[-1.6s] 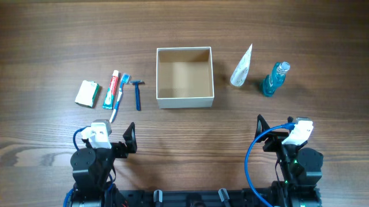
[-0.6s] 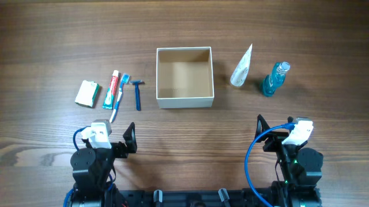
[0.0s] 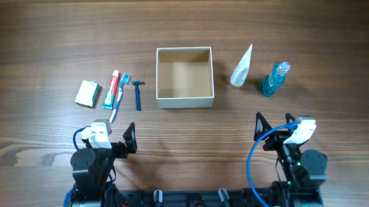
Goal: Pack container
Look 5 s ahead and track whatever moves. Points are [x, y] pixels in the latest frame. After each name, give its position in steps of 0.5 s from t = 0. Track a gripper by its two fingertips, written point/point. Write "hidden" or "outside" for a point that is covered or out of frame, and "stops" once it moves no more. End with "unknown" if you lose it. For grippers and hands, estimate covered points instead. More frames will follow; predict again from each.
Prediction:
teal mouthwash bottle: [274, 79] [274, 79] [274, 79] [274, 79] [274, 79] [275, 79] [277, 78] [279, 78] [246, 71] [211, 64] [204, 62]
robot's right gripper: [259, 113]/[286, 114] [275, 72]/[308, 75] [270, 46]/[300, 48] [268, 65]/[292, 68] [270, 68]/[292, 73] [268, 71]/[286, 75] [272, 75]/[281, 77] [276, 77]/[285, 79] [261, 78]/[272, 79] [205, 59]/[215, 58] [199, 58]/[208, 57]

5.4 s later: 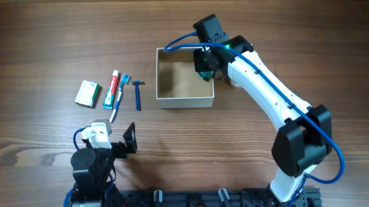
white lotion tube: [241, 68] [241, 68] [241, 68] [240, 68] [237, 67] [238, 67] [243, 66] [242, 66] [241, 66] [229, 69] [218, 70]
robot's right gripper: [202, 60]/[211, 59] [195, 56]/[216, 54] [199, 45]/[221, 43] [253, 47]/[275, 51] [244, 54]/[260, 57] [246, 51]/[263, 54] [248, 46]/[266, 48] [248, 55]/[251, 55] [253, 61]/[254, 61] [239, 55]/[239, 55] [223, 47]/[223, 47]

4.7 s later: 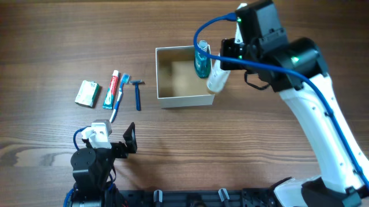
white lotion tube: [220, 71] [216, 69] [213, 67] [212, 68] [211, 69] [209, 71] [207, 73] [203, 71] stops
robot's right gripper: [228, 51]/[228, 51] [220, 47]/[220, 47] [220, 49]/[220, 49] [220, 51]/[220, 51] [222, 51]/[222, 51] [211, 57]/[212, 57] [210, 57]/[211, 57] [208, 61]/[208, 61] [200, 62]/[215, 61] [215, 51]/[250, 50] [322, 37]/[361, 57]

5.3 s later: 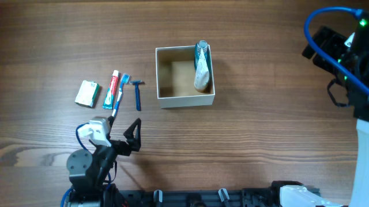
green and white soap packet: [87, 94] [87, 94] [87, 94] [87, 94] [87, 94] [87, 94] [86, 93] [97, 85] [119, 74] [150, 64] [170, 72]
robot's left gripper: [113, 117]/[138, 119] [90, 93]/[120, 84] [70, 84]/[101, 72] [55, 92]/[84, 84] [65, 89]/[92, 90] [75, 89]/[98, 92] [84, 93]/[96, 94] [86, 90]/[91, 89] [108, 72]/[114, 71] [156, 60]/[164, 60] [173, 68]/[182, 67]
robot's right gripper: [315, 38]/[353, 57] [306, 37]/[342, 54] [301, 38]/[336, 53] stops

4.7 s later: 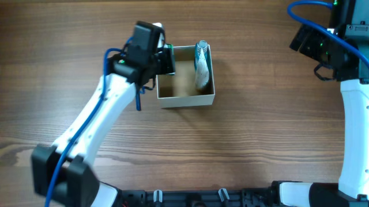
green and white soap packet: [167, 59] [173, 83] [179, 89] stops
red and teal toothpaste tube: hidden [111, 90] [111, 90] [111, 90] [111, 90] [111, 90] [110, 90] [107, 91] [110, 86] [145, 75] [174, 74]
robot's left gripper: [165, 59]/[173, 59] [168, 69]/[189, 67] [134, 55]/[163, 49] [96, 82]/[124, 76] [90, 91]/[113, 88] [94, 86]/[114, 86] [98, 89]/[116, 89] [104, 89]/[111, 89] [107, 94]/[108, 94] [143, 64]/[143, 64] [177, 72]/[180, 72]

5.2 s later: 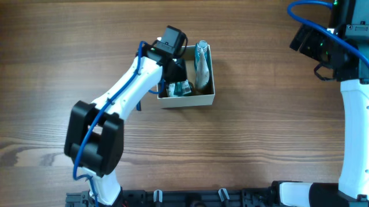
blue and white toothbrush: hidden [119, 98] [119, 98] [119, 98] [119, 95] [132, 75] [167, 75] [166, 78] stops
robot's left gripper: [167, 76]/[183, 74] [99, 70]/[127, 64] [102, 95]/[123, 94] [115, 98]/[121, 98] [118, 102]/[118, 102] [135, 62]/[136, 62] [173, 70]/[175, 69] [151, 70]/[168, 66] [120, 85]/[141, 78] [130, 102]/[144, 97] [135, 99]/[135, 99]

